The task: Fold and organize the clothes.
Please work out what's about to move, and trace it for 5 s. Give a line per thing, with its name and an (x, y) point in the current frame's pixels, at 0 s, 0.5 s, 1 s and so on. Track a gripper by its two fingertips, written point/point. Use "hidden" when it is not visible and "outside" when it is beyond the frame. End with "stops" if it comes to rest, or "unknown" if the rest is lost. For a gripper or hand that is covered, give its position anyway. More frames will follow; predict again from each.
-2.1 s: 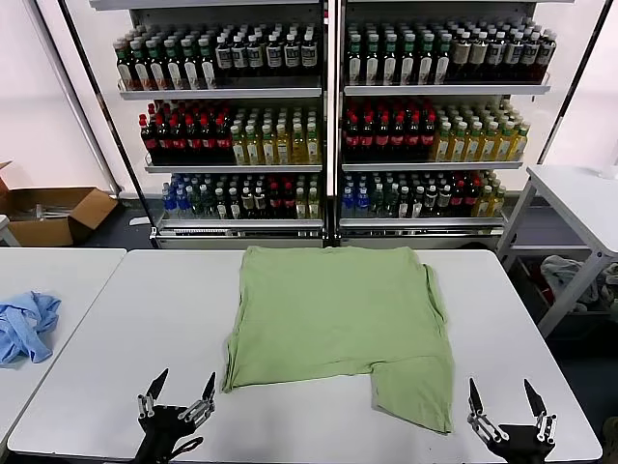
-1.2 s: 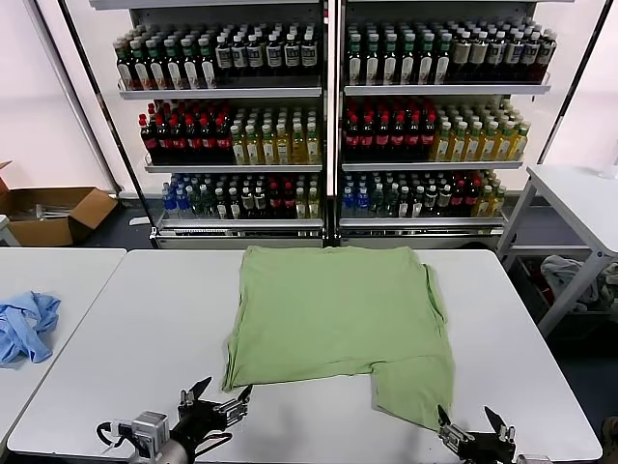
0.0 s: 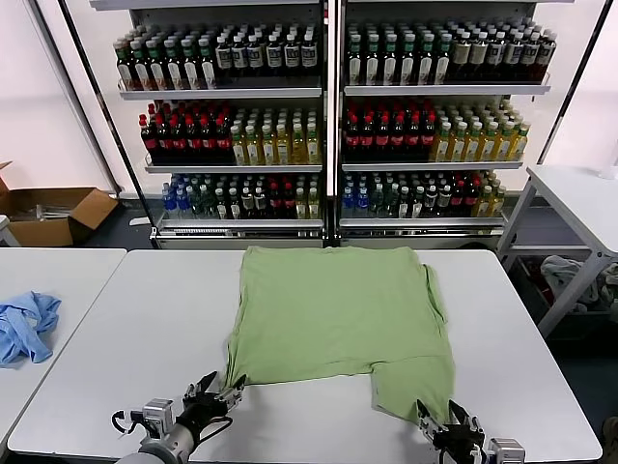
green polo shirt: (342, 320) (341, 321) (340, 321) (334, 321) (333, 310) (330, 304) stops
robot's left gripper: (221, 381)/(245, 383) (236, 389)/(240, 389) (228, 383)/(230, 384) (212, 368)/(214, 369) (216, 333)/(218, 333) (228, 311)/(230, 311) (231, 304)/(233, 305) (228, 305)/(234, 305) (214, 302)/(241, 304) (211, 314)/(248, 319) (221, 332)/(256, 337)
robot's right gripper: (442, 407)/(421, 406) (432, 405)/(429, 406) (437, 399)/(434, 399) (442, 385)/(439, 385) (434, 334)/(431, 335) (417, 299)/(414, 300) (404, 290)/(402, 290) (407, 291)/(404, 291) (422, 273)/(403, 278) (439, 302)/(402, 309) (458, 335)/(421, 339)

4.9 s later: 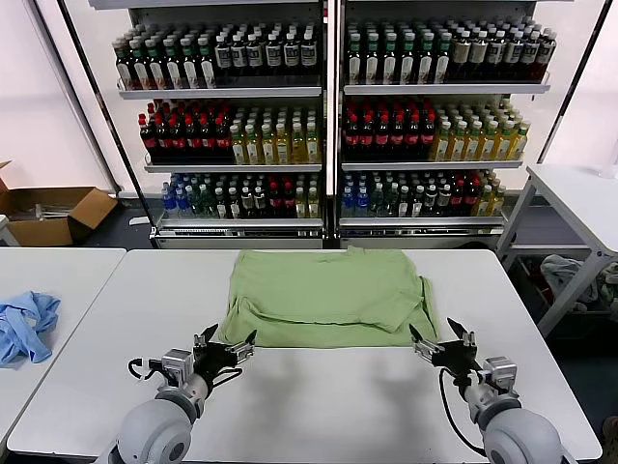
green polo shirt: (329, 300) (329, 300) (329, 300) (329, 300) (329, 300) (327, 304) (323, 316) (321, 353) (319, 369) stops
robot's left gripper: (220, 330)/(256, 335) (215, 333)/(250, 335) (218, 338)/(245, 338) (221, 341)/(243, 342) (236, 346)/(239, 346) (228, 346)/(230, 346) (209, 366)/(211, 367) (193, 416)/(195, 416) (175, 435)/(195, 435) (163, 379)/(211, 381) (205, 307)/(245, 312)
robot's right gripper: (456, 332)/(419, 336) (460, 337)/(425, 339) (449, 329)/(419, 332) (433, 332)/(407, 336) (425, 335)/(415, 336) (426, 336)/(424, 337) (431, 369)/(428, 370) (436, 416)/(433, 418) (453, 419)/(432, 430) (471, 354)/(430, 372) (437, 280)/(403, 288)

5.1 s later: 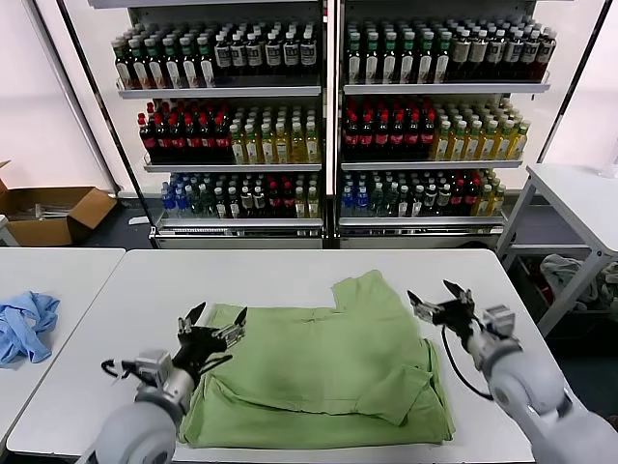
green polo shirt: (319, 373) (319, 373) (319, 373) (319, 373) (319, 373) (319, 372) (318, 370) (316, 380) (319, 387) (323, 393) (326, 400)
robot's left gripper: (209, 302)/(247, 307) (213, 296)/(246, 302) (208, 303)/(240, 307) (202, 311)/(231, 313) (217, 319)/(229, 320) (220, 315)/(222, 315) (212, 301)/(214, 301) (206, 323)/(208, 323) (215, 361)/(217, 362) (207, 367)/(209, 368) (204, 373)/(215, 378)
robot's right gripper: (425, 273)/(393, 281) (389, 264)/(361, 271) (389, 270)/(361, 278) (387, 276)/(360, 284) (379, 285)/(368, 288) (375, 277)/(373, 278) (382, 278)/(380, 279) (404, 318)/(401, 319) (416, 353)/(414, 355) (418, 374)/(416, 376) (435, 378)/(426, 383)

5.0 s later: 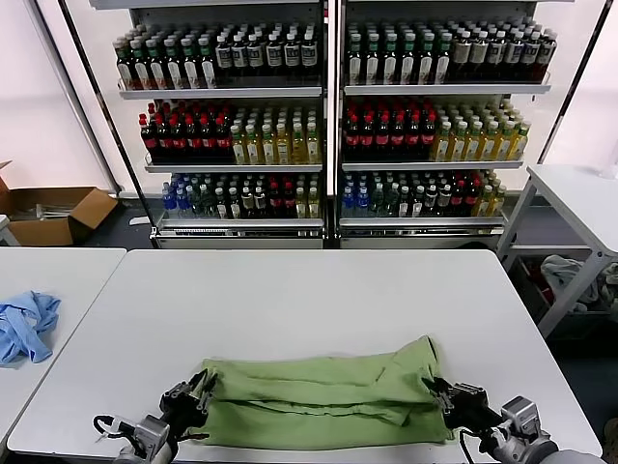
green polo shirt: (326, 400) (326, 400) (326, 400) (326, 400) (326, 400) (327, 400) (320, 398) (268, 385) (186, 369) (221, 372) (232, 375)
robot's left gripper: (204, 373)/(215, 378) (181, 373)/(213, 391) (174, 356)/(216, 371) (182, 378)/(224, 382) (192, 389)/(232, 386) (203, 390)/(231, 387) (217, 382)/(222, 381) (143, 348)/(146, 347) (102, 315)/(105, 315) (213, 327)/(216, 327) (262, 349)/(269, 350)
robot's right gripper: (435, 378)/(426, 383) (478, 369)/(444, 378) (504, 328)/(459, 334) (506, 347)/(461, 349) (513, 355)/(466, 356) (523, 355)/(477, 354) (524, 353)/(478, 351) (522, 347)/(476, 345) stops

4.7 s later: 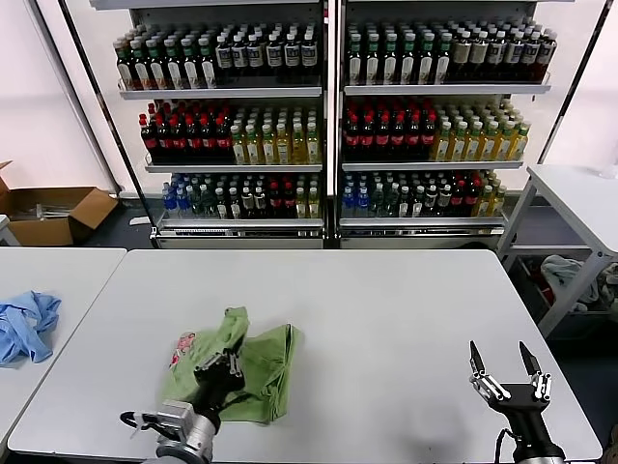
green polo shirt: (231, 373) (233, 376) (235, 376) (235, 376) (235, 376) (235, 376) (238, 375) (181, 345) (133, 332) (176, 339) (225, 338)
robot's left gripper: (239, 336)/(242, 336) (269, 351)/(285, 355) (263, 339)/(303, 350) (170, 343)/(211, 344) (148, 364)/(187, 361) (168, 370)/(199, 368) (189, 371)/(198, 371) (145, 332)/(148, 332) (99, 286)/(103, 286) (232, 347)/(235, 348) (278, 326)/(281, 327)
robot's right gripper: (519, 346)/(472, 344) (516, 346)/(470, 344) (516, 342)/(469, 341) (519, 340)/(471, 339) (518, 340)/(471, 339) (518, 342)/(470, 341) (517, 339)/(470, 338) (512, 330)/(465, 330) (512, 326)/(465, 326) (512, 326)/(465, 326) (506, 321)/(459, 322)

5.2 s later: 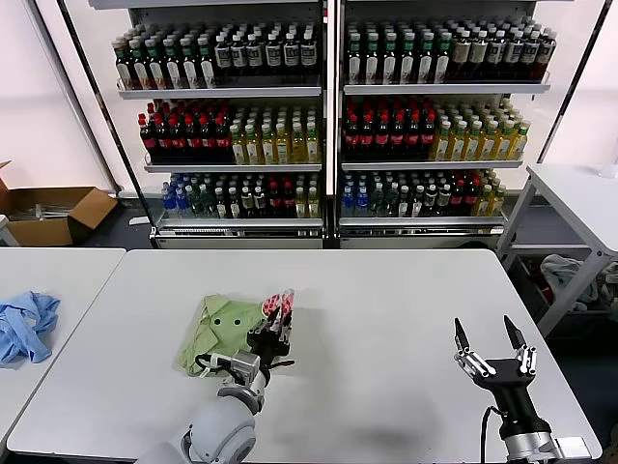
green polo shirt: (237, 336) (247, 337) (247, 337) (249, 337) (251, 336) (265, 332) (291, 328) stops
robot's left gripper: (280, 311)/(289, 314) (248, 280)/(285, 290) (202, 288)/(248, 297) (191, 295)/(237, 304) (188, 298)/(234, 307) (189, 300)/(234, 308) (189, 304)/(234, 312) (194, 310)/(239, 318) (192, 319)/(236, 327) (170, 329)/(214, 335) (157, 335)/(202, 340)
robot's right gripper: (503, 320)/(456, 321) (465, 313)/(422, 317) (360, 319)/(326, 322) (315, 331)/(282, 335) (298, 333)/(283, 335) (307, 321)/(304, 321) (345, 304)/(335, 306) (431, 290)/(395, 296) (519, 339)/(467, 339) (535, 363)/(480, 363) (538, 370)/(482, 371)

